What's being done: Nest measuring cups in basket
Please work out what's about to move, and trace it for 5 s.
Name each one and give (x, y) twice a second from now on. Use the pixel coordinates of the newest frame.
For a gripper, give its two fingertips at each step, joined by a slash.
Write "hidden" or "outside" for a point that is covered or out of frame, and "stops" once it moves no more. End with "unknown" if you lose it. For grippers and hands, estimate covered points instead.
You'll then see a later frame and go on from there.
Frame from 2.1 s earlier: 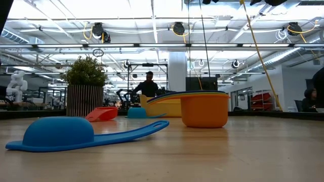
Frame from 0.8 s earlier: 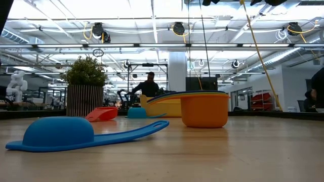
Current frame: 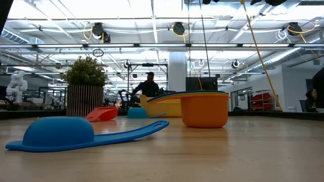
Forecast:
yellow measuring cup: hidden hidden hidden hidden hidden hidden (191, 5) (192, 10) (192, 10) (185, 10) (172, 11)
robot's right gripper: outside outside outside outside outside outside (200, 8)/(200, 9) (202, 18)/(202, 20) (202, 17)/(202, 19) (202, 13)/(203, 20) (216, 6)/(218, 20)

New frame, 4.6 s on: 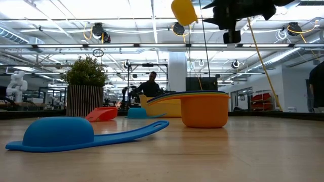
yellow measuring cup: (184, 10) (170, 11) (171, 15) (183, 20) (186, 34) (184, 55) (199, 65) (211, 75) (210, 83) (209, 90) (208, 95)
orange measuring cup: (201, 110) (201, 110) (201, 110) (201, 110) (201, 110) (201, 110) (206, 110) (211, 110) stops
green measuring cup: (199, 106) (199, 106) (199, 106) (199, 106) (199, 106) (199, 106) (205, 106) (209, 106) stops
navy measuring cup: (198, 103) (198, 103) (198, 103) (198, 103) (198, 103) (198, 103) (204, 103) (208, 103) stops
robot's left gripper: outside outside outside outside (150, 3)/(151, 3) (162, 22)/(162, 22) (187, 40)/(188, 39) (187, 45)/(187, 43) (180, 70)/(186, 55) (164, 102)/(186, 64) (143, 83)/(161, 54)
robot's right gripper: (204, 9)/(205, 19) (219, 5)/(220, 20) outside/(229, 7) outside/(237, 1) outside/(241, 5) outside/(244, 11) outside/(246, 9) outside/(247, 8) outside/(247, 7) outside/(252, 13) (259, 12)/(266, 26)

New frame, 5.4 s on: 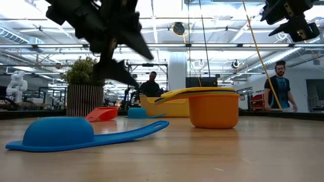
robot's left gripper: (139, 87)/(152, 61) (159, 55)/(170, 23) (185, 79)/(207, 61) (178, 97)/(196, 87) (168, 108)/(182, 107) (168, 109)/(175, 109) (169, 110)/(173, 110) (160, 103)/(173, 96) (140, 82)/(156, 72) (148, 75)/(154, 71) (144, 66)/(148, 64)
robot's right gripper: (261, 21)/(269, 33) (252, 17)/(260, 29) (254, 14)/(261, 27) (257, 11)/(264, 25) (258, 9)/(265, 24) (258, 10)/(264, 24) (258, 10)/(264, 24) (258, 10)/(264, 24) (242, 19)/(249, 35) (206, 43)/(219, 62) (201, 55)/(214, 72)

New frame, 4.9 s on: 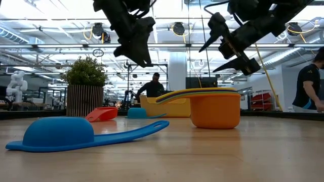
teal measuring cup: (139, 114) (139, 114) (139, 114) (139, 114) (139, 114) (139, 114) (139, 114) (142, 114) (145, 114) (145, 114) (149, 115)
robot's left gripper: (145, 68)/(150, 64) (140, 67)/(144, 65) (137, 72)/(143, 71) (132, 88)/(139, 88) (127, 94)/(131, 94) (121, 98)/(123, 100) (120, 110)/(122, 111) (131, 112)/(132, 112) (136, 101)/(138, 101) (139, 104)/(144, 105) (146, 108)/(148, 107)
robot's right gripper: (201, 50)/(214, 67) (192, 69)/(205, 85) (186, 79)/(199, 94) (184, 84)/(196, 99) (181, 96)/(194, 110) (161, 94)/(173, 107) (164, 101)/(176, 113) (162, 100)/(174, 112) (165, 103)/(178, 114) (163, 96)/(176, 109) (168, 87)/(181, 101)

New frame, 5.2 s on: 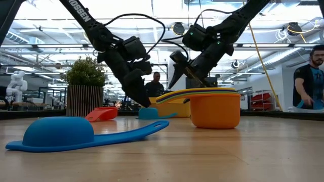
teal measuring cup: (151, 115) (157, 115) (157, 115) (159, 107) (160, 99) (167, 85) (178, 62) (175, 38) (176, 20) (173, 0) hidden
robot's left gripper: (147, 108)/(148, 106) (152, 109)/(150, 106) (152, 109)/(151, 107) (152, 109)/(151, 107) (141, 87)/(144, 85) (128, 44)/(135, 44) (133, 34)/(141, 27) (138, 24)/(145, 16) (144, 22)/(152, 6) (146, 2)/outside outside
robot's right gripper: (172, 86)/(186, 99) (178, 93)/(192, 105) (174, 104)/(187, 115) (181, 111)/(183, 113) (180, 96)/(180, 96) (193, 71)/(193, 71) (202, 54)/(202, 54) (201, 36)/(201, 36) (198, 26)/(198, 26) (192, 4)/(192, 4) outside

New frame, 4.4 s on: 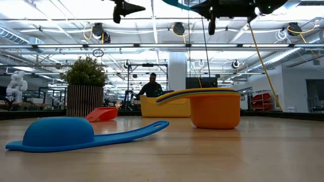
teal measuring cup: (173, 0) hidden hidden hidden hidden hidden (140, 2) (140, 13) (140, 27) (141, 41) (146, 40)
robot's left gripper: (146, 8)/outside outside outside outside outside outside (147, 5)/(147, 5) (142, 22)/(142, 22) (140, 40)/(140, 40) (127, 47)/(127, 47) (133, 48)/(133, 48)
robot's right gripper: (192, 9)/(192, 9) outside outside outside outside outside (201, 21)/(206, 30) (183, 8)/(188, 20) (167, 11)/(170, 22) (168, 19)/(172, 30) (166, 29)/(168, 38)

